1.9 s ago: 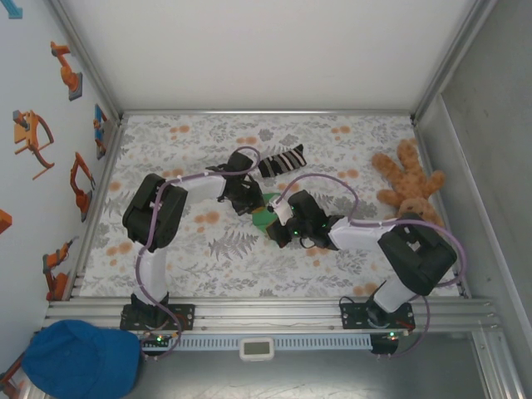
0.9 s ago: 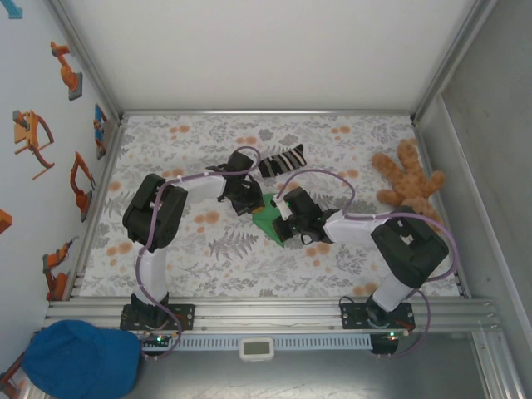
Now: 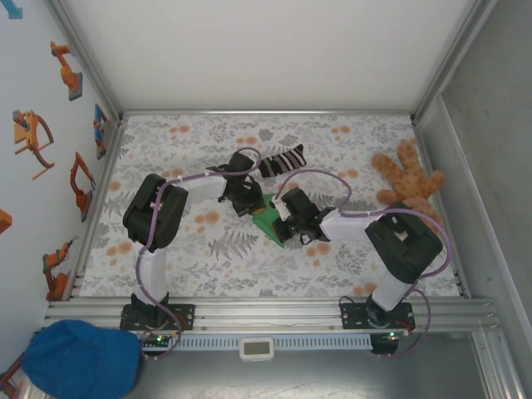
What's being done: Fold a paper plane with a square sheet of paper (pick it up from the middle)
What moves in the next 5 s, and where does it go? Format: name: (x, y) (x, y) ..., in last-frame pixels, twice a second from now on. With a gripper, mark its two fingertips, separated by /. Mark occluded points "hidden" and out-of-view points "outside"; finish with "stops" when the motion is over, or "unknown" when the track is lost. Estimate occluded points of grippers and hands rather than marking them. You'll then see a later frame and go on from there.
robot's left gripper: (264, 211)/(264, 211) (263, 209)/(264, 208) (260, 205)/(261, 205) (260, 209)/(261, 209) (260, 209)/(261, 209) (260, 209)/(261, 209) (260, 209)/(261, 209) (260, 209)/(261, 208) (262, 211)/(264, 209) (264, 222)/(265, 221) (265, 225)/(266, 224)

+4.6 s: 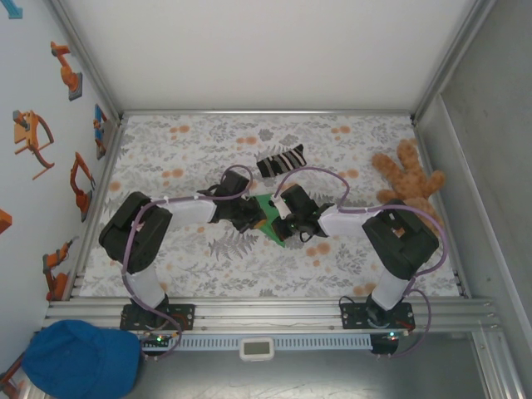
robot's right gripper: (274, 227)/(274, 227) (274, 227)/(274, 227) (274, 227)/(274, 227) (274, 227)/(274, 227) (280, 207)/(287, 205) (276, 226)/(276, 226) (267, 230)/(267, 230) (271, 235)/(271, 235) (272, 234)/(272, 234) (276, 236)/(276, 236) (290, 241)/(290, 241)

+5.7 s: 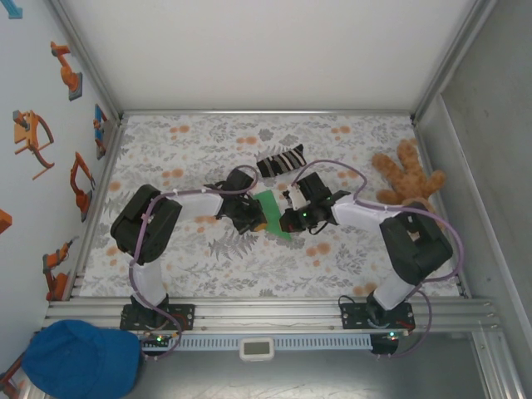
robot's left gripper: (265, 227)/(265, 227) (265, 226)/(265, 226) (267, 224)/(267, 224) (269, 227)/(269, 226) (271, 228)/(271, 228) (267, 226)/(267, 226) (252, 212)/(253, 212) (266, 218)/(268, 217) stops
robot's right gripper: (280, 228)/(280, 228) (276, 228)/(277, 228) (278, 232)/(278, 232) (278, 232)/(278, 232) (278, 232)/(278, 232) (278, 232)/(278, 232) (278, 232)/(278, 232) (273, 221)/(273, 221) (275, 232)/(275, 232) (278, 235)/(278, 235) (292, 236)/(292, 236)

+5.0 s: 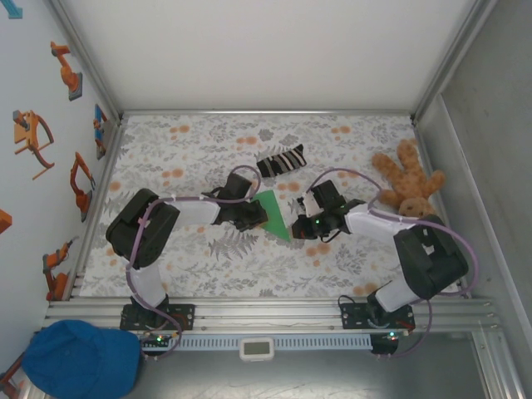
green folded paper: (268, 212) (267, 212) (267, 212) (267, 212) (268, 212) (268, 212) (261, 211) (252, 209) (245, 208) stops
robot's left gripper: (265, 222)/(267, 221) (249, 223)/(257, 217) (251, 228)/(259, 221) (255, 224)/(262, 219) (260, 217)/(264, 213) (261, 218)/(263, 216) (252, 215)/(252, 215) (242, 210)/(242, 210) stops
robot's right gripper: (292, 235)/(292, 235) (276, 216)/(277, 216) (276, 219)/(277, 219) (277, 220)/(278, 220) (277, 221)/(278, 221) (276, 220)/(278, 220) (278, 205)/(286, 204) (260, 218)/(266, 213) (258, 228)/(263, 223) (254, 223)/(257, 220) (255, 221)/(255, 221)

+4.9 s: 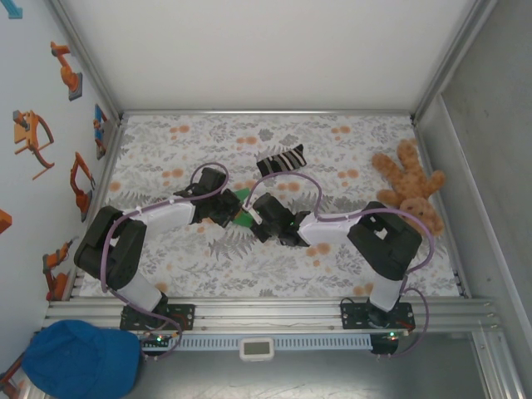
robot's left gripper: (241, 211)/(242, 210) (229, 210)/(235, 202) (226, 217)/(231, 211) (240, 215)/(243, 211) stops

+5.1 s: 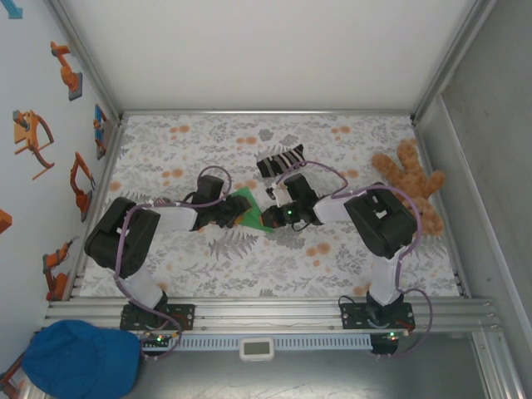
robot's left gripper: (244, 216)/(251, 209) (244, 216)/(251, 209) (242, 218)/(250, 210) (242, 218)/(250, 211) (242, 218)/(250, 212) (242, 218)/(250, 212) (242, 219)/(251, 211) (242, 217)/(252, 209) (237, 199)/(248, 191) (250, 206)/(254, 202) (254, 207)/(257, 205)

